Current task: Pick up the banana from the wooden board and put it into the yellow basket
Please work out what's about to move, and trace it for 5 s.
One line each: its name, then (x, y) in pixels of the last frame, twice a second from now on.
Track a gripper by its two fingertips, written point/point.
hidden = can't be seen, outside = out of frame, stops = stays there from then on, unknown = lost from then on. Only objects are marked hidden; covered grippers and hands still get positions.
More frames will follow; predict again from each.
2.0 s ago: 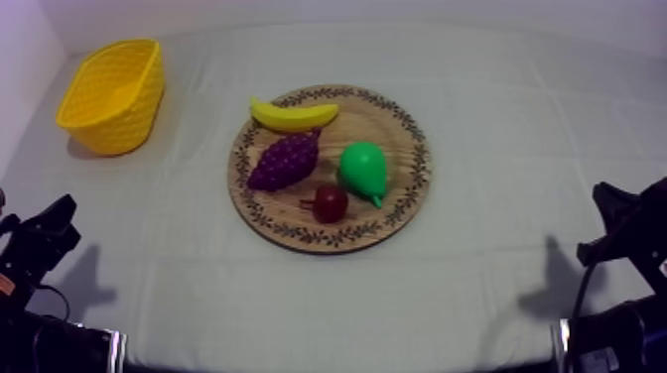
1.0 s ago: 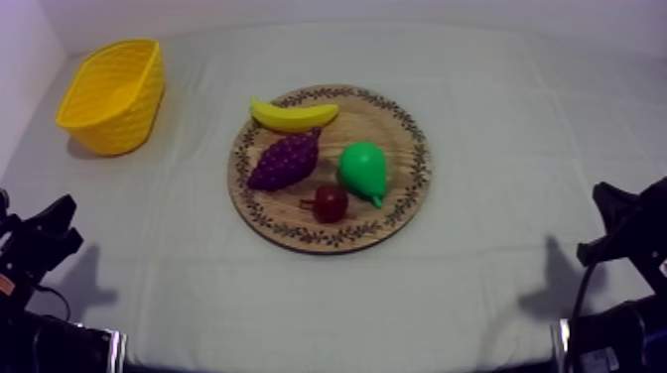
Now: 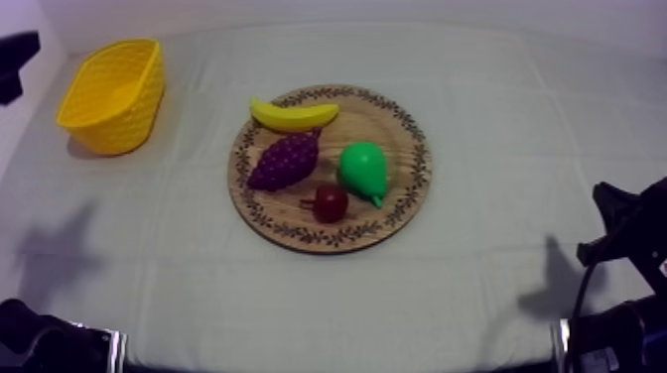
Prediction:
robot's left gripper: (36, 48)/(36, 48) outside outside (257, 30)/(261, 35) (251, 9)/(278, 58) (255, 24)/(282, 76) (270, 49)/(295, 97) (279, 72)/(300, 117) (282, 91)/(301, 133) (284, 105)/(299, 140) (288, 118)/(300, 143)

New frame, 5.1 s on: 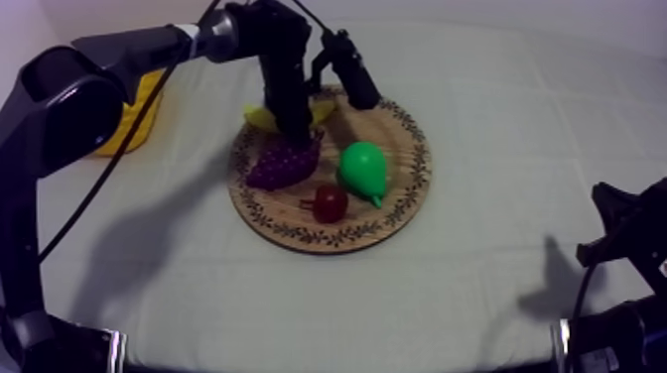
yellow toy banana: (290, 118) (272, 93) (202, 31) (127, 31) (102, 43) (122, 80) (109, 103) (115, 99) stops
robot's left gripper: (288, 118)/(299, 140) (277, 94)/(289, 112) (207, 23)/(227, 36) outside/(130, 2) (78, 28)/(106, 30) (67, 26)/(104, 27) (43, 21)/(60, 19) (18, 28)/(19, 28) (25, 112)/(25, 112) (55, 188)/(55, 188) (66, 203)/(66, 203)

